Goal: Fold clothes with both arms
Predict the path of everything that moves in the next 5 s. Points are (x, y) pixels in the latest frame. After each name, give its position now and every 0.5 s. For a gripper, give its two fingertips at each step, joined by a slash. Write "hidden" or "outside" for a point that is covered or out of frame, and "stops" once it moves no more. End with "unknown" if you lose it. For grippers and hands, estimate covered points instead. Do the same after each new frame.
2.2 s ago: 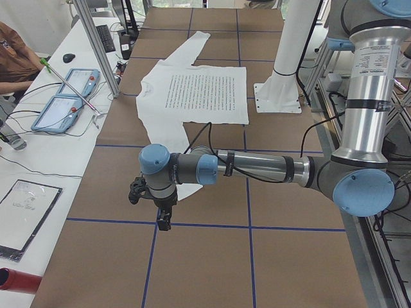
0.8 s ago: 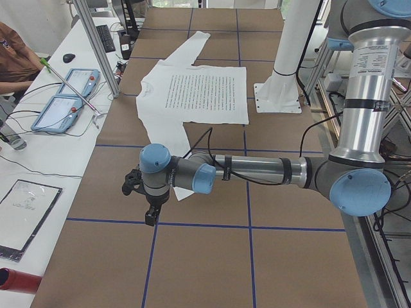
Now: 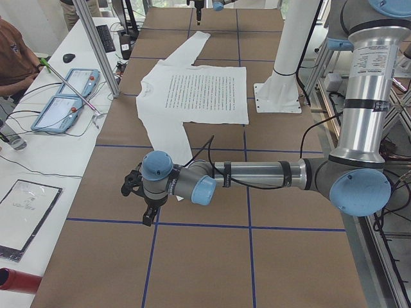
robot's right gripper: (199, 26)/(199, 21) (200, 32)/(199, 27) (200, 34)/(199, 29) (201, 35)/(200, 31) (201, 35)/(200, 33) (198, 34)/(198, 34) (193, 29)/(193, 29) (179, 29)/(179, 29) (169, 40)/(169, 40) (170, 68)/(170, 68) (169, 87)/(169, 87)

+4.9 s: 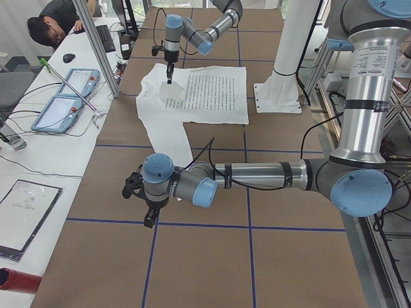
robot's left gripper: (152, 222)/(162, 201) (152, 223)/(162, 201) (152, 224)/(162, 202) (151, 220)/(158, 198) (168, 209)/(170, 189) (185, 195)/(186, 177) (191, 196)/(193, 179) (188, 201)/(190, 184) (187, 202)/(189, 187) (188, 199)/(188, 190) (187, 188)/(187, 187)
robot's right gripper: (170, 84)/(170, 84) (171, 95)/(171, 95) (173, 105)/(172, 101) (171, 101)/(171, 93) (171, 79)/(171, 71) (178, 55)/(177, 47) (183, 46)/(182, 38) stops

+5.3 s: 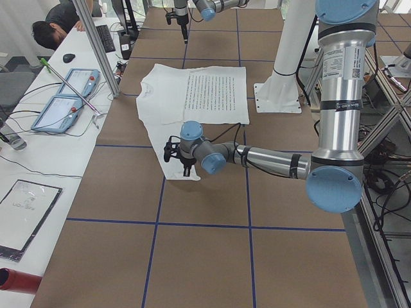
white long-sleeve shirt: (187, 105) (188, 102) (190, 98) (191, 95) stops
robot's left gripper: (187, 174)/(187, 174) (177, 129)/(177, 128) (172, 79)/(172, 78) (174, 43)/(174, 43) (178, 45)/(178, 45) (183, 42)/(184, 41) (181, 45)/(181, 44) (187, 54)/(187, 54) (192, 59)/(192, 59) (191, 62)/(192, 50) (193, 77)/(194, 64)
robot's right gripper: (187, 44)/(186, 37) (197, 39)/(195, 31) (204, 34)/(203, 27) (205, 34)/(204, 27) (204, 35)/(203, 29) (203, 36)/(202, 29) (202, 36)/(201, 29) (202, 36)/(201, 29) (201, 36)/(200, 29) (200, 36)/(198, 30) (202, 44)/(202, 38)

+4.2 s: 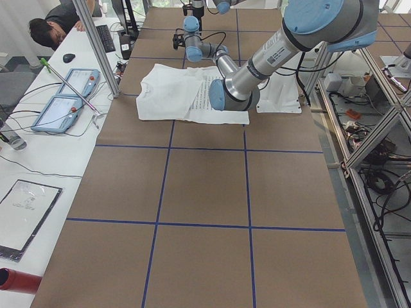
robot's left gripper: (192, 60)/(192, 54) (191, 66)/(191, 53) (197, 83)/(198, 70) (208, 86)/(209, 72) stops
robot's right gripper: (200, 36)/(199, 30) (200, 38)/(199, 31) (208, 50)/(208, 45) (229, 63)/(230, 57) (239, 71)/(239, 63) (240, 73)/(240, 66) (241, 73)/(241, 66) (241, 72)/(241, 67) (241, 72)/(241, 67) (241, 71)/(241, 69) (241, 68)/(241, 68)

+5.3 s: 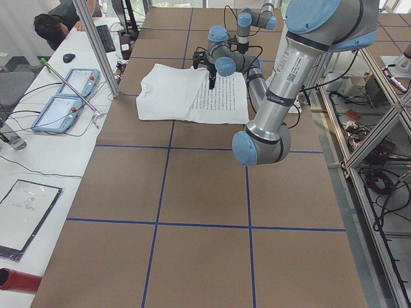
white long-sleeve shirt: (193, 94) (193, 94) (193, 94) (193, 94) (193, 94) (193, 94) (193, 93) (193, 92) (197, 92) (200, 92) (201, 93)
robot's left gripper: (211, 90)/(212, 76) (230, 106)/(228, 94) (242, 119)/(240, 108) (246, 125)/(244, 115) (246, 124)/(244, 117) (246, 124)/(245, 119) (246, 123)/(245, 120) (246, 114)/(246, 114) (251, 102)/(251, 102) (260, 93)/(260, 93) (260, 93)/(259, 93)
robot's right gripper: (242, 68)/(242, 68) (242, 67)/(242, 67) (240, 66)/(240, 66) (239, 66)/(239, 65) (239, 65)/(239, 65) (239, 65)/(239, 65) (239, 65)/(239, 65) (237, 63)/(237, 63) (238, 57)/(238, 57) (248, 51)/(248, 51) (245, 49)/(245, 48)

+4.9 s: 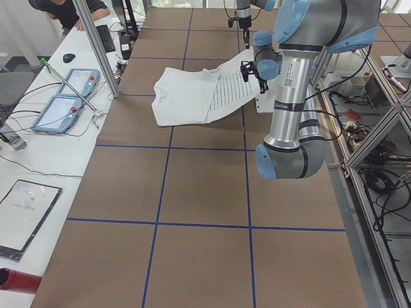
white long-sleeve shirt: (202, 92) (197, 94) (192, 95) (188, 95) (185, 95) (182, 96) (181, 96) stops
robot's left gripper: (261, 93)/(261, 93) (240, 90)/(240, 89) (219, 92)/(219, 92) (195, 97)/(195, 96) (175, 108)/(175, 108) (164, 114)/(164, 114) (158, 119)/(158, 119) (157, 116)/(157, 116) (157, 115)/(157, 115) (157, 117)/(156, 113) (159, 119)/(156, 106)
robot's right gripper: (247, 49)/(247, 49) (231, 49)/(231, 49) (210, 45)/(210, 45) (189, 45)/(189, 45) (176, 48)/(176, 48) (169, 53)/(169, 53) (167, 56)/(167, 56) (167, 56)/(167, 56) (167, 57)/(167, 57) (166, 58)/(168, 56) (172, 59)/(176, 54)

